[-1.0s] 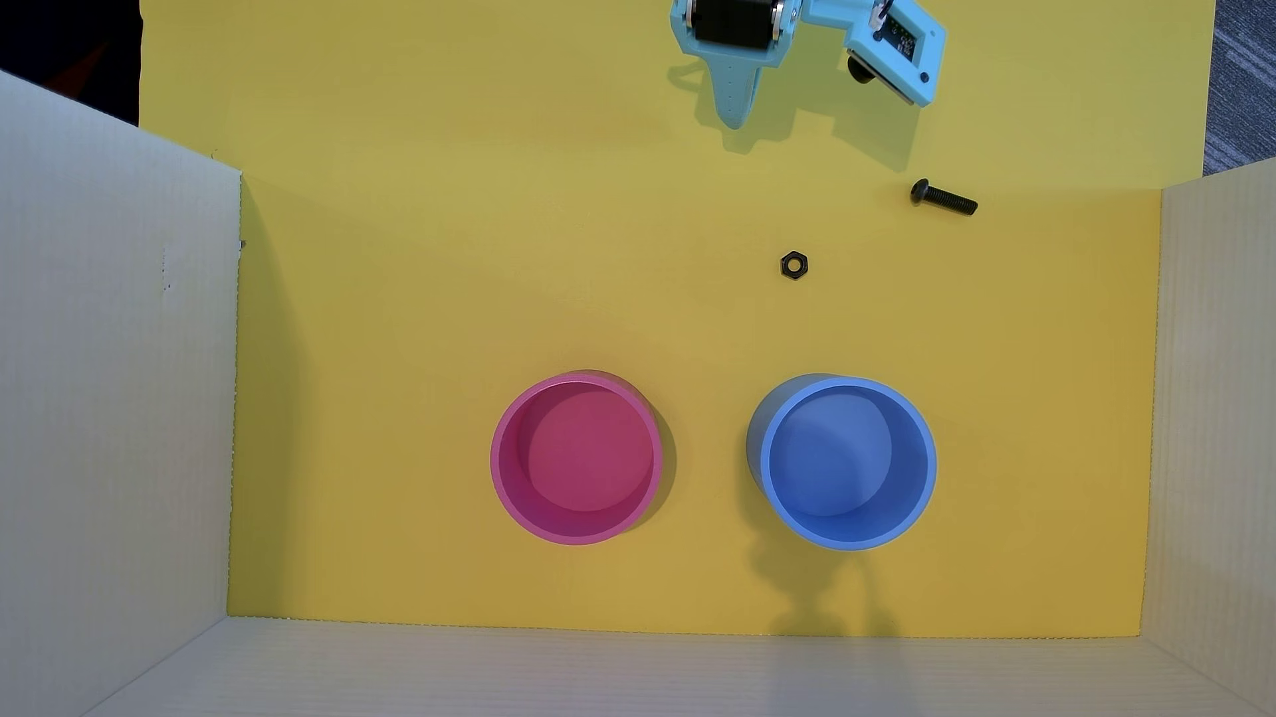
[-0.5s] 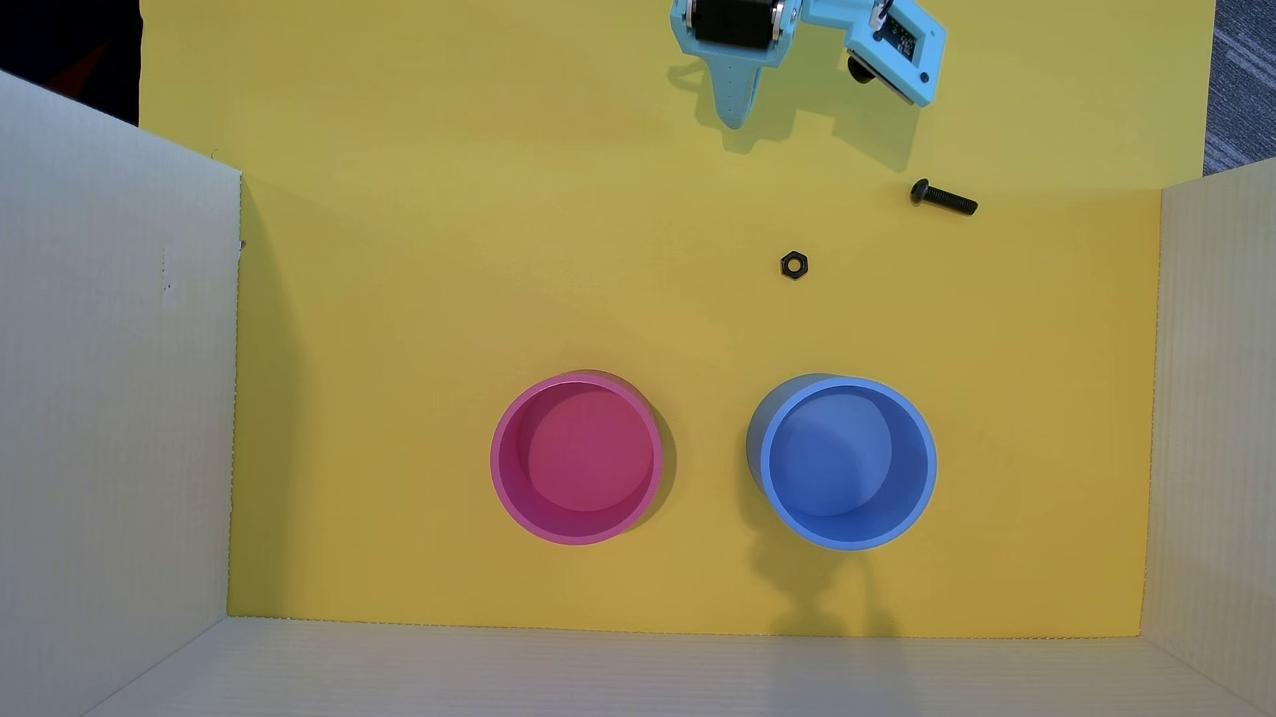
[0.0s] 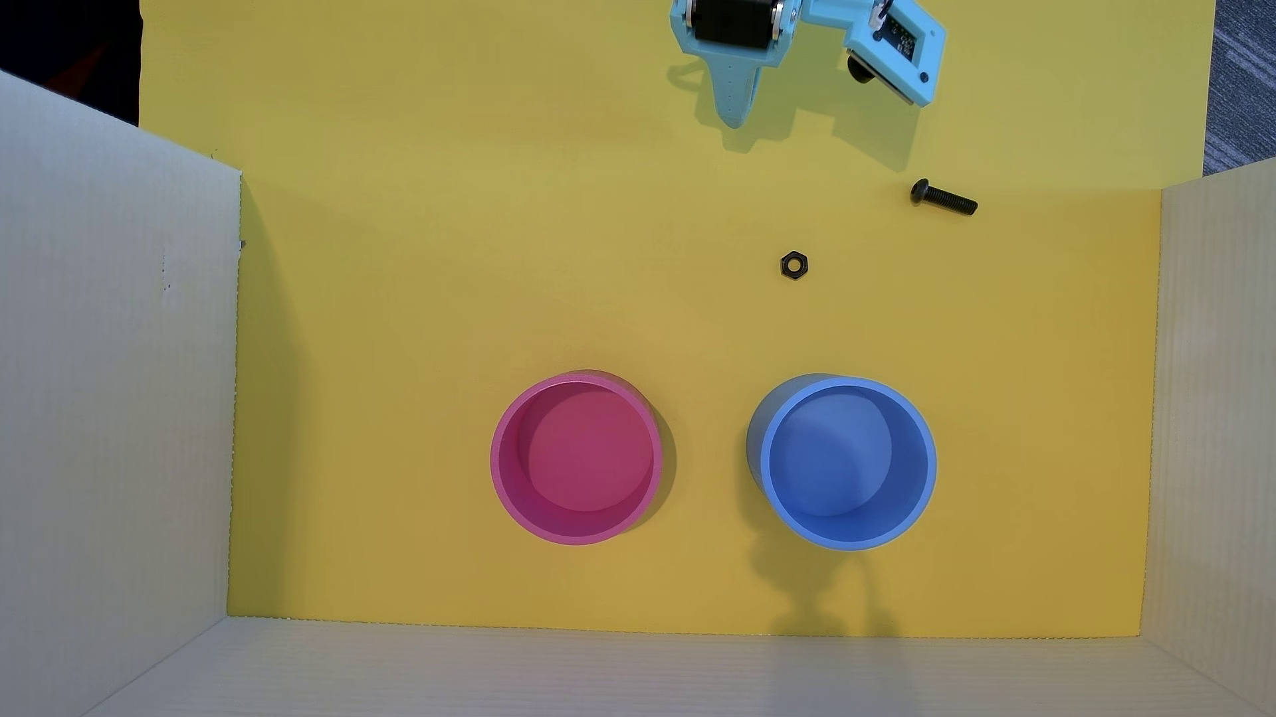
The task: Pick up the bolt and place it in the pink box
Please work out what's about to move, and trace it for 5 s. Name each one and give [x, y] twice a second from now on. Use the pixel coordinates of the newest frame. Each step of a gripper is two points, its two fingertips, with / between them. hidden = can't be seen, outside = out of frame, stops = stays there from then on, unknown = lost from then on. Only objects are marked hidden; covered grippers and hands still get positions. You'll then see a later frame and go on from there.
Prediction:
black bolt: [945, 197] [945, 197] [945, 197] [943, 200] [943, 222] [943, 249] [942, 262] [941, 257] hidden hidden hidden
gripper: [733, 116]/[733, 116] [745, 115]/[745, 115] [887, 97]/[888, 98] [959, 55]/[990, 86] [987, 111]/[1008, 170] [949, 136]/[963, 194] [954, 173]/[971, 227] [943, 218]/[958, 272] [910, 202]/[923, 255] [905, 201]/[907, 210] [923, 210]/[926, 218]

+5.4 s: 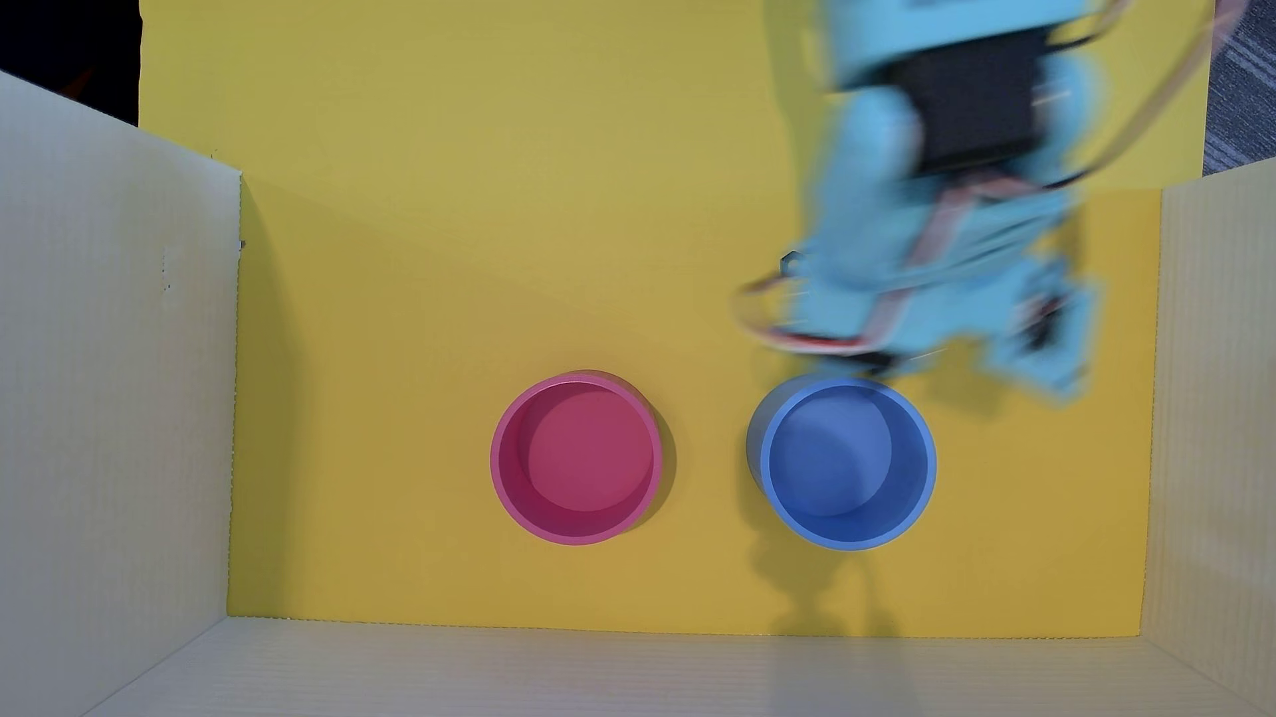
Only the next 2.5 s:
black bolt: [857, 351] [646, 428] [608, 470] hidden [554, 426] [560, 425]
gripper: [839, 322]/[838, 331] [649, 402]/[645, 411] [608, 451]/[603, 459] [616, 437]/[600, 465] [678, 419]/[678, 419] [744, 197]/[744, 198]

